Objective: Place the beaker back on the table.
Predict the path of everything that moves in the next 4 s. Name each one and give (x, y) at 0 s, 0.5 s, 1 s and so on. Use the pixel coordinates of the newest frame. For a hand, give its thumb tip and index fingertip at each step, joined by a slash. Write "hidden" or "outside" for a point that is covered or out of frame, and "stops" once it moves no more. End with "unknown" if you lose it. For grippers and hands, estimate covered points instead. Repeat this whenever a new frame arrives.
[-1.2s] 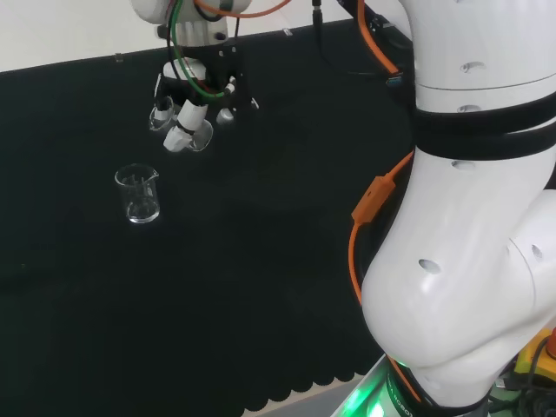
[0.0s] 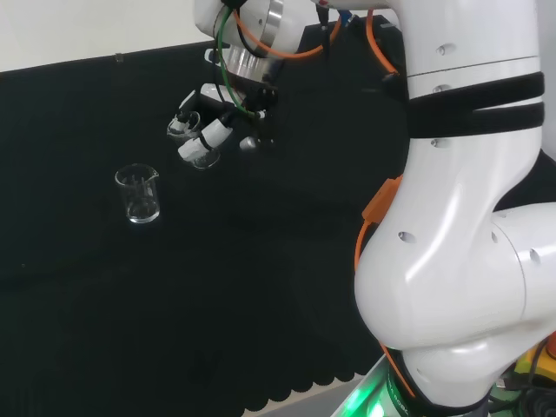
clear glass beaker: (195, 141) (194, 143) (194, 147) (195, 152) (195, 155) stops
white and black robot hand: (183, 154)/(175, 127) (183, 155)/(176, 129) (183, 158)/(177, 132) (183, 163)/(177, 137) (184, 165)/(177, 137) (184, 163)/(173, 130) (185, 158)/(172, 118) (192, 149)/(182, 105) (201, 144)/(191, 98)

